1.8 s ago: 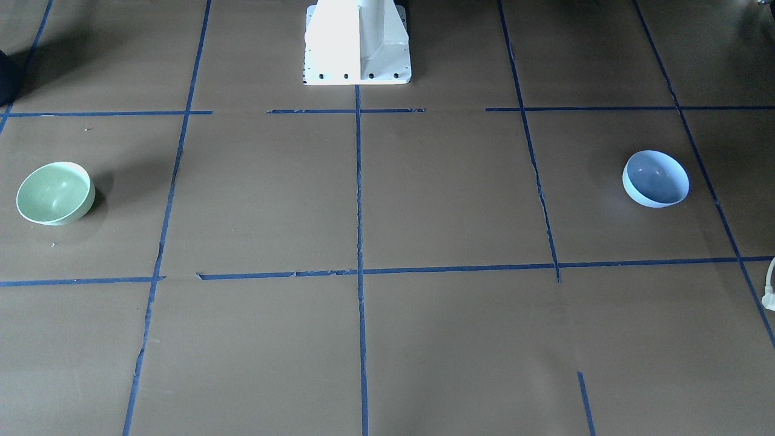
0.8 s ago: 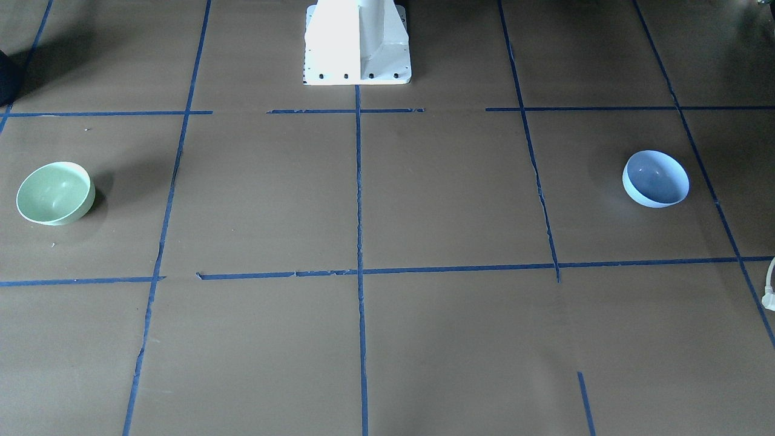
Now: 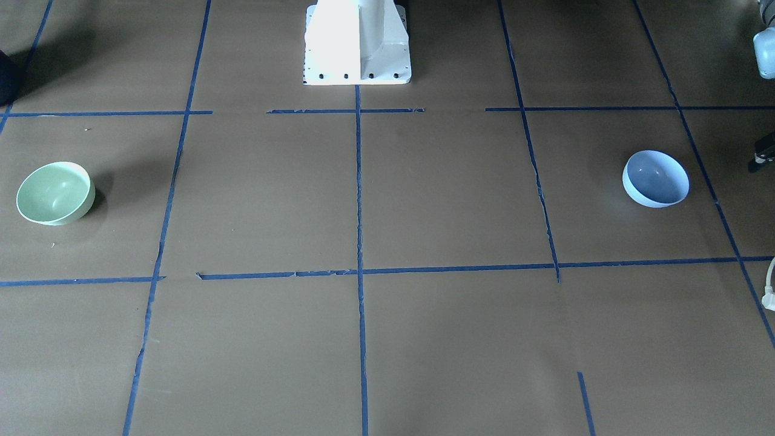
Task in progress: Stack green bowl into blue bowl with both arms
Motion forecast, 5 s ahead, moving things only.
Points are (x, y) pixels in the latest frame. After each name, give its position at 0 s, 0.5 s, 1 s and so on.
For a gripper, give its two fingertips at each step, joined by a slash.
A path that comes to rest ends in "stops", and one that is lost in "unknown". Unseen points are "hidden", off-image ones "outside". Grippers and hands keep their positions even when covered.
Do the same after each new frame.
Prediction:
blue bowl: (655, 179) (655, 179) (655, 179) (628, 185) (572, 196) (495, 200) (372, 184) (361, 182) stops
right gripper: (751, 168)/(770, 173) (719, 173)/(738, 178) (686, 178)/(706, 182) (645, 185)/(662, 189) (594, 196)/(605, 198) (521, 199)/(528, 200) (399, 182)/(405, 183) (388, 181)/(395, 182) (440, 198)/(457, 201) (493, 214)/(520, 220) outside

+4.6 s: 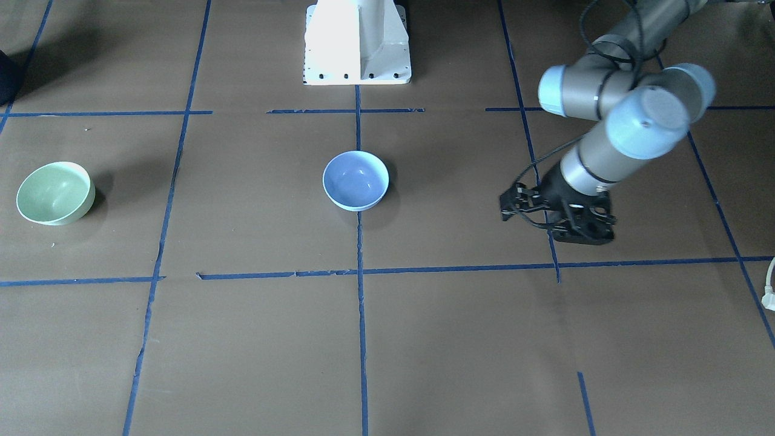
green bowl: (56, 194) (56, 194) (56, 194) (56, 194) (56, 194) (56, 194) (65, 193) (104, 190) (213, 180) (316, 171) (353, 168)
left gripper: outside outside outside outside outside (47, 197)/(10, 202) (49, 199)/(28, 202) (82, 196)/(74, 197) (188, 181)/(180, 183) (290, 168)/(282, 169) (328, 163)/(322, 163)

